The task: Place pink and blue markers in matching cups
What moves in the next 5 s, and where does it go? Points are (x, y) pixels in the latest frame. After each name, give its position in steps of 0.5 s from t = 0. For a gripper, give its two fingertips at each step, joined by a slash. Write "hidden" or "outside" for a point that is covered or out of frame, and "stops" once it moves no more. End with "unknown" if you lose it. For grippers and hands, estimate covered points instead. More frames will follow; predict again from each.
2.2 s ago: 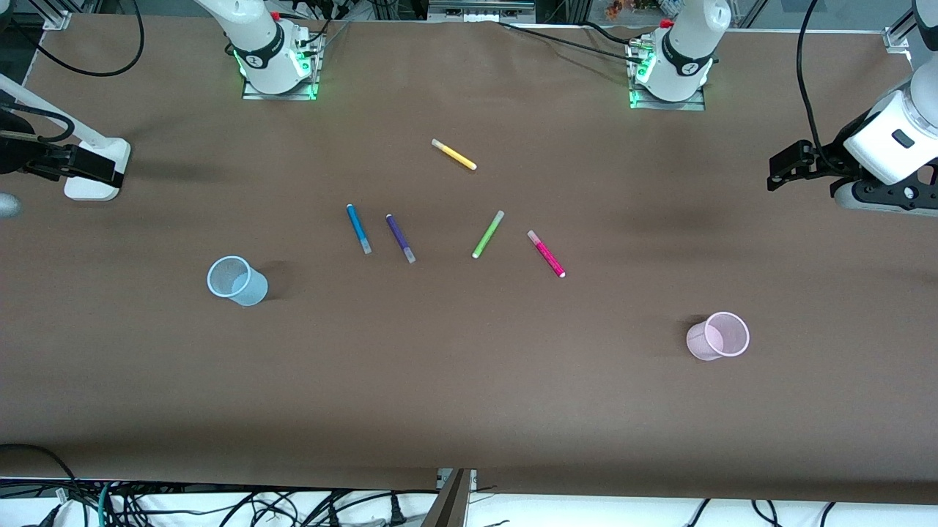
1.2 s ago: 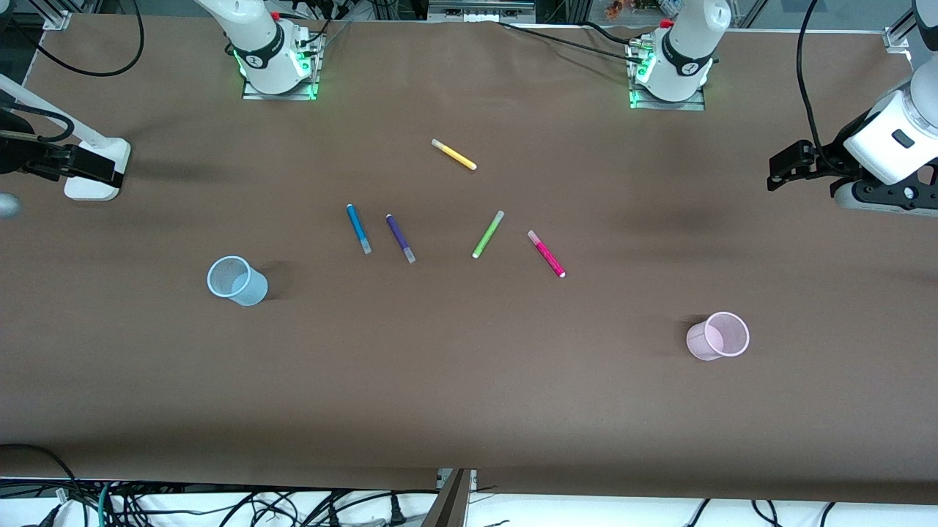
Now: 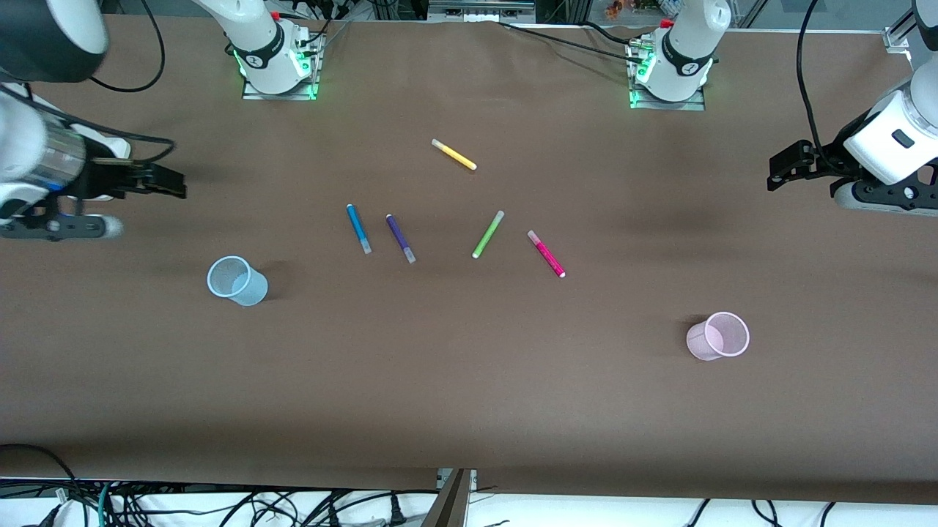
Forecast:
pink marker: (547, 253) (547, 253) (547, 253) (547, 253) (547, 253) (547, 253) hidden (547, 253) (547, 253) (559, 257) (617, 278)
robot's left gripper: (771, 185)/(829, 191) (771, 185)/(829, 191) (764, 182)/(820, 189) (710, 211)/(759, 219) (620, 246)/(665, 245) (558, 258)/(598, 250) (530, 258)/(564, 244) (524, 250)/(551, 235) (533, 244)/(541, 240) (546, 239)/(552, 236) (590, 244)/(598, 243)
robot's right gripper: (123, 193)/(179, 193) (216, 218)/(268, 210) (274, 242)/(321, 231) (310, 254)/(352, 242) (322, 257)/(360, 245) (330, 255)/(367, 243) (336, 253)/(373, 240) (340, 250)/(376, 237) (346, 249)/(372, 239) (353, 248)/(366, 243) (357, 250)/(364, 248)

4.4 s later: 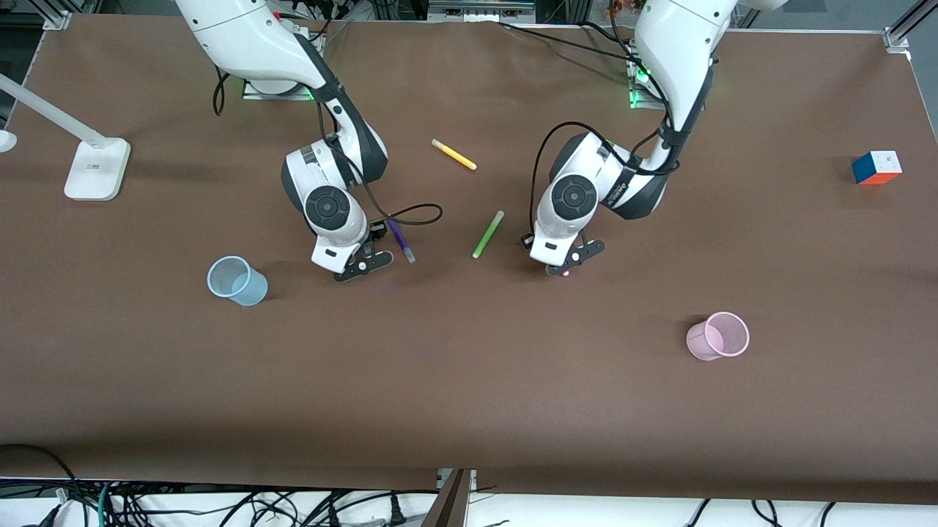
pink marker: (548, 253) (606, 274) (664, 294) (721, 315) (722, 323) (722, 332) stops
robot's left gripper: (542, 239)/(548, 235) (579, 243)/(586, 241) (663, 253)/(672, 253) (746, 275)/(755, 279) (776, 295)/(783, 300) (762, 298)/(772, 307) (748, 294)/(774, 317) (707, 282)/(751, 303) (702, 274)/(753, 285) (793, 245)/(853, 248) (780, 202)/(837, 203)
robot's right gripper: (351, 249)/(368, 242) (357, 248)/(363, 246) (342, 251)/(349, 248) (299, 250)/(306, 245) (264, 258)/(270, 251) (235, 257)/(238, 249) (224, 254)/(225, 246) (227, 248)/(226, 240) (234, 251)/(233, 243) stops

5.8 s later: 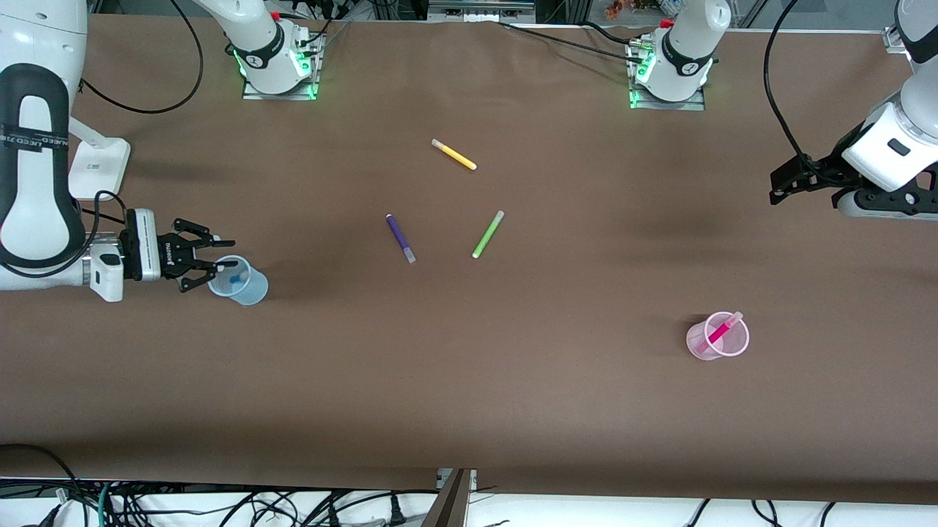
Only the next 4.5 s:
robot's right gripper: (236, 263)/(233, 245) (225, 283)/(222, 238) (214, 290)/(219, 245) (206, 274)/(227, 238) (181, 227)/(225, 213) (137, 190)/(188, 191) (76, 158)/(136, 162) (59, 140)/(118, 147) (52, 143)/(113, 149) (52, 145)/(113, 152)

